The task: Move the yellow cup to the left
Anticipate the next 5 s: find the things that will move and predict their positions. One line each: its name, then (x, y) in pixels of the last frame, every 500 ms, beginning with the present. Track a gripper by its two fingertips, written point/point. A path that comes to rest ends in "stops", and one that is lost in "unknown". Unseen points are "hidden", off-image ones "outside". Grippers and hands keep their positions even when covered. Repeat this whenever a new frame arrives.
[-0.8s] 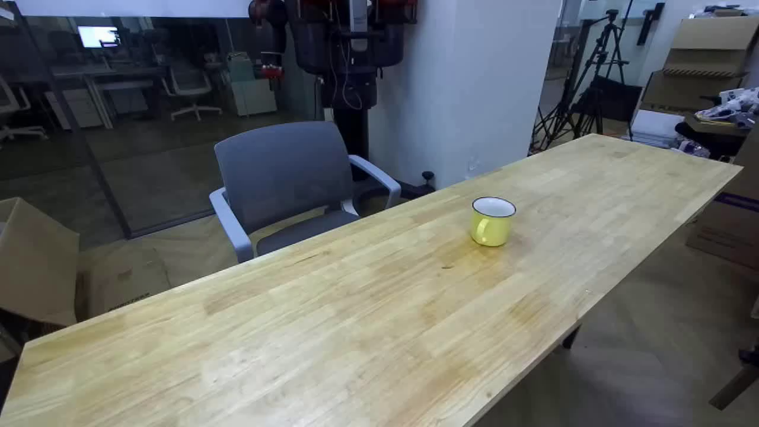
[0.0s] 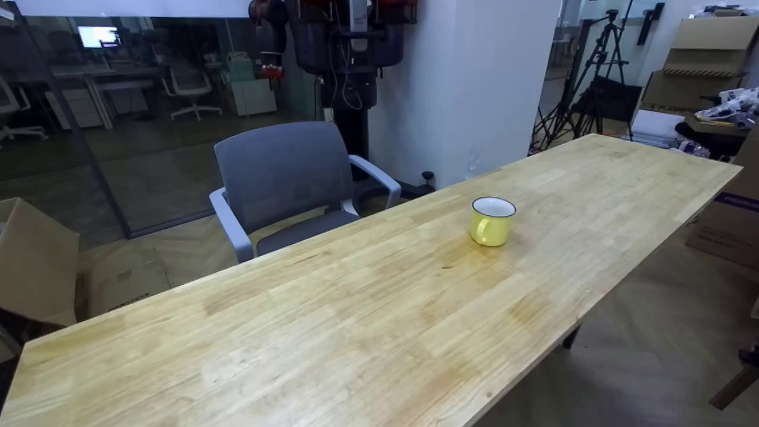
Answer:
gripper: outside outside (600, 29)/(578, 36) (550, 91)/(530, 100) (543, 103)/(523, 113) (509, 151)/(492, 161) (493, 171)/(476, 184) (488, 177)/(471, 191) (483, 203)/(466, 218) (492, 217)/(474, 232) (487, 224)/(478, 232)

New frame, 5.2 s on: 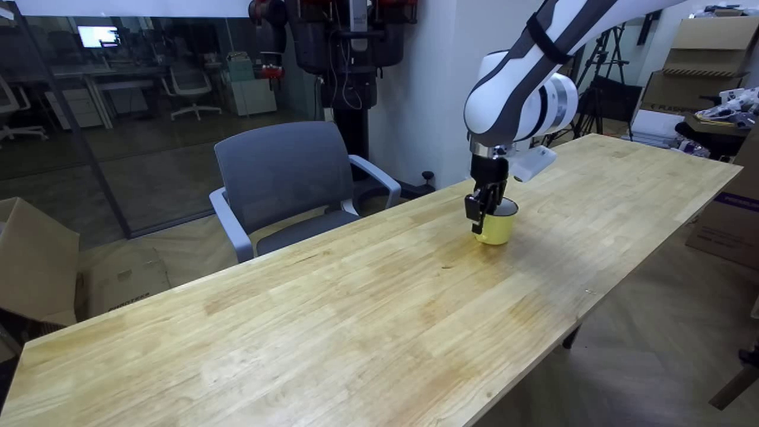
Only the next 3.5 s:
yellow cup: (495, 221) (489, 222) (470, 224) (454, 225) stops
gripper: (487, 225)/(478, 232) (485, 225)/(477, 233) (462, 229)/(455, 237) (445, 229)/(439, 238) (447, 236)/(442, 244) (445, 234)/(441, 243) (445, 222)/(436, 240) (437, 206)/(427, 226)

